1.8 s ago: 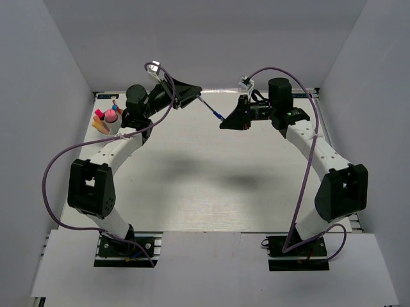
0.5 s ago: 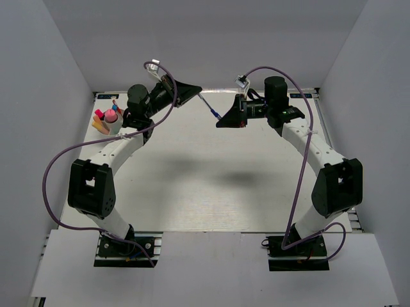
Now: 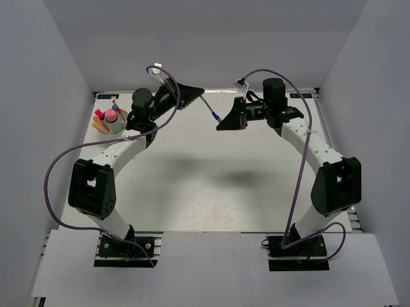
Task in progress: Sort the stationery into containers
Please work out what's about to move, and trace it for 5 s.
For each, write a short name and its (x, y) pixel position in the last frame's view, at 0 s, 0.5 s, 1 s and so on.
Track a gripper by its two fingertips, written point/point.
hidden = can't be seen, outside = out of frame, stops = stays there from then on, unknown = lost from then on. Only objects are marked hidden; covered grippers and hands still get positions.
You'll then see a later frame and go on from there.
blue and clear pen: (211, 109) (212, 111) (212, 112) (213, 113) (213, 115) (210, 120) (207, 145) (208, 150) (209, 155) (213, 161) (212, 158)
robot's left gripper: (205, 92)/(205, 91) (206, 93)/(206, 93) (206, 95)/(206, 95) (207, 95)/(207, 94) (206, 94)/(207, 94) (203, 99)/(204, 99) (202, 126)/(203, 125) (206, 133)/(206, 133) (207, 137)/(207, 136) (211, 141)/(211, 141) (212, 151)/(214, 143)
robot's right gripper: (215, 127)/(216, 127) (216, 129)/(216, 129) (216, 130)/(216, 130) (216, 132)/(217, 131) (218, 134)/(219, 132) (219, 136)/(223, 130) (232, 138)/(236, 121) (224, 157)/(224, 138) (219, 164)/(218, 145) (209, 166)/(206, 153) (204, 155)/(204, 153)

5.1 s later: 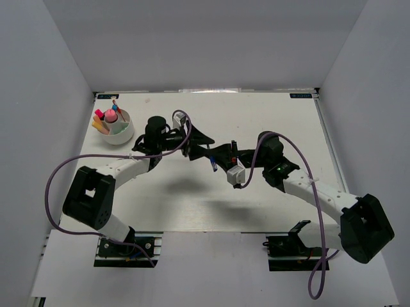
blue and clear pen: (211, 157) (219, 152) (210, 141) (205, 139) (202, 136) (201, 135) (185, 124) (161, 109) hidden hidden hidden
robot's left gripper: (211, 151)/(214, 141) (185, 119)/(187, 114) (190, 117)/(191, 123) (202, 122)/(201, 130) (207, 123)/(207, 125) (209, 122)/(209, 123) (196, 112)/(197, 112) (128, 83)/(130, 82) (102, 86)/(103, 85) (104, 94)/(106, 94) (105, 99)/(121, 90)
robot's right gripper: (204, 154)/(204, 152) (212, 146)/(213, 144) (203, 147)/(204, 146) (197, 141)/(198, 140) (195, 141)/(195, 140) (194, 140)/(195, 139) (197, 141)/(204, 129) (221, 128)/(233, 121) (228, 126)/(241, 119) (230, 126)/(242, 120) (231, 126)/(244, 120)

